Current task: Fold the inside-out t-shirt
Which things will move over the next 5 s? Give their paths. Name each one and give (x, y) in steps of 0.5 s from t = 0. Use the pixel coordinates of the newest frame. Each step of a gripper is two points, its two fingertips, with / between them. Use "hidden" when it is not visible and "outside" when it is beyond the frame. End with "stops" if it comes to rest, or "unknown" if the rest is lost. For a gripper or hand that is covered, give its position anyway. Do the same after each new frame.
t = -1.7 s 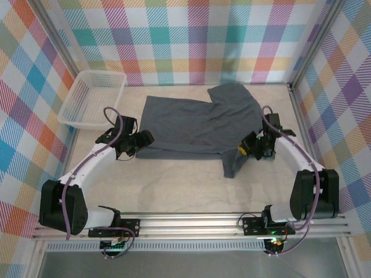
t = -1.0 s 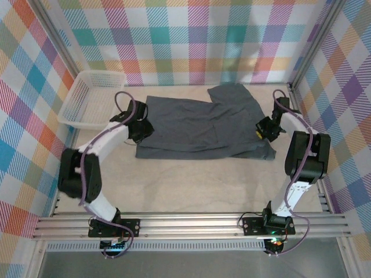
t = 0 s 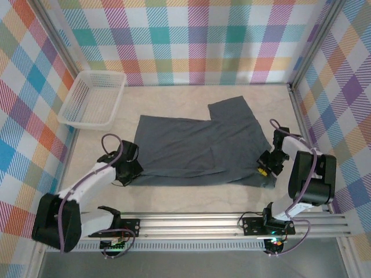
dark grey t-shirt: (204, 148) (204, 148) (204, 148) (204, 148) (205, 147) (205, 147) (204, 148) (203, 148) (203, 152) (202, 157) (202, 159)
robot's left gripper: (136, 175)/(137, 175) (139, 130)/(151, 125) (141, 122)/(155, 118) (134, 114)/(147, 108) (136, 118)/(147, 113) (141, 117)/(143, 116) (136, 119)/(136, 119) (134, 118)/(134, 118) (133, 132)/(133, 132) (131, 142)/(131, 142) (126, 142)/(136, 135)
robot's right gripper: (261, 171)/(262, 172) (256, 106)/(264, 110) (248, 116)/(256, 117) (252, 106)/(252, 106) (253, 103)/(254, 103) (253, 103)/(253, 103) (257, 111)/(257, 111) (258, 113)/(258, 113) (264, 127)/(264, 127) (264, 139)/(264, 140) (262, 126)/(270, 132)

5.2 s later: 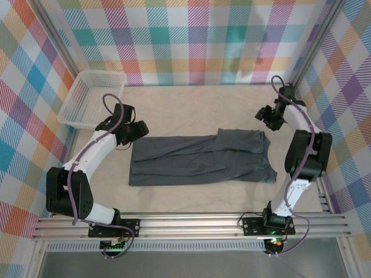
dark grey t-shirt: (202, 159) (202, 159) (203, 158) (201, 159) (201, 159) (201, 159) (201, 159) (201, 159) (189, 155) (173, 150) (166, 148)
robot's left gripper: (131, 137)/(144, 131) (133, 141)/(146, 135) (133, 142)/(146, 136) (135, 143)/(149, 138) (142, 142)/(155, 137) (149, 142)/(163, 139) (149, 142)/(163, 139) (161, 148)/(161, 148) (161, 132)/(161, 132) (170, 101)/(170, 101) (154, 98)/(163, 92)
robot's right gripper: (258, 119)/(266, 125) (250, 128)/(252, 129) (253, 122)/(253, 122) (254, 163)/(258, 167) (232, 136)/(239, 141) (232, 146)/(232, 146) (219, 165)/(226, 168) (247, 152)/(247, 152) (241, 153)/(241, 153) (181, 171)/(181, 172) (198, 154)/(205, 155)

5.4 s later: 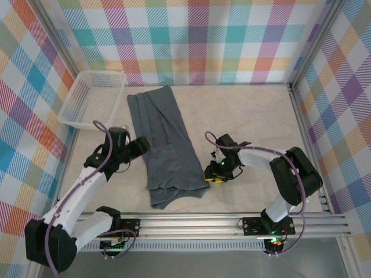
dark grey t-shirt: (166, 148) (166, 148) (166, 148) (166, 148) (166, 148) (164, 138) (161, 129) (159, 127) (159, 127) (162, 131) (179, 154)
robot's left gripper: (137, 149)/(147, 143) (138, 178)/(149, 171) (147, 192)/(157, 183) (152, 186)/(158, 180) (154, 187)/(154, 187) (154, 188)/(155, 188) (135, 130)/(135, 130) (125, 112)/(133, 103) (131, 144)/(140, 137) (137, 150)/(138, 149) (153, 177)/(154, 177)
robot's right gripper: (206, 179)/(212, 181) (200, 184)/(200, 184) (198, 182)/(198, 182) (198, 182)/(198, 182) (202, 181)/(202, 181) (209, 179)/(209, 179) (183, 109)/(183, 109) (175, 90)/(188, 93) (187, 133)/(198, 136) (183, 139)/(183, 139) (205, 171)/(205, 171)

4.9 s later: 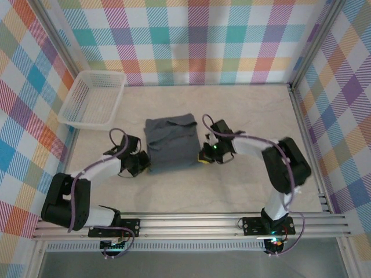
dark grey t-shirt: (173, 144) (182, 165) (183, 168) (183, 167) (182, 166) (181, 166) (182, 166) (183, 166) (184, 166) (184, 163) (179, 148)
robot's left gripper: (148, 166)/(148, 166) (152, 180)/(161, 174) (160, 168)/(164, 165) (155, 149)/(155, 148) (140, 137)/(146, 129) (144, 145)/(152, 138) (152, 148)/(158, 142) (161, 144)/(161, 144) stops
robot's right gripper: (199, 160)/(199, 160) (205, 159)/(215, 161) (201, 149)/(205, 150) (198, 141)/(198, 141) (199, 123)/(206, 128) (200, 134)/(208, 138) (197, 136)/(205, 140) (196, 136)/(205, 140) (199, 137)/(210, 141) (197, 136)/(206, 140) (193, 139)/(193, 139)

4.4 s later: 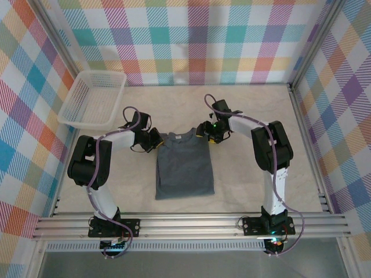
dark grey t-shirt: (185, 166) (180, 151) (176, 137) (173, 135) (176, 151) (175, 151) (175, 150) (180, 149) (217, 143) (274, 135) (273, 130)
robot's left gripper: (162, 143)/(162, 143) (162, 143)/(162, 142) (150, 96)/(150, 95) (155, 158)/(155, 158) (149, 146)/(149, 146) (148, 144)/(154, 141) (143, 147)/(152, 143) (147, 160)/(155, 154) (222, 135)/(227, 132) (221, 140)/(232, 136) (167, 128)/(182, 126)
robot's right gripper: (197, 136)/(207, 140) (193, 139)/(193, 139) (190, 92)/(191, 92) (199, 151)/(200, 151) (196, 135)/(197, 135) (197, 140)/(203, 141) (185, 144)/(191, 144) (199, 134)/(208, 137) (251, 138)/(258, 148) (261, 141)/(267, 151) (271, 135)/(275, 143)

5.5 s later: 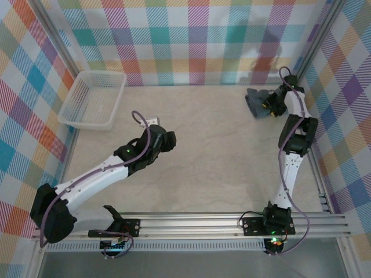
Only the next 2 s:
dark grey t-shirt: (268, 103) (267, 91) stops
robot's left gripper: (155, 137)/(170, 135) (148, 132)/(168, 130) (103, 148)/(125, 143) (114, 143)/(133, 141) (116, 139)/(135, 137)
robot's right gripper: (265, 106)/(271, 112) (258, 93)/(264, 101) (254, 138)/(272, 144) (246, 136)/(265, 138) (246, 134)/(265, 135)

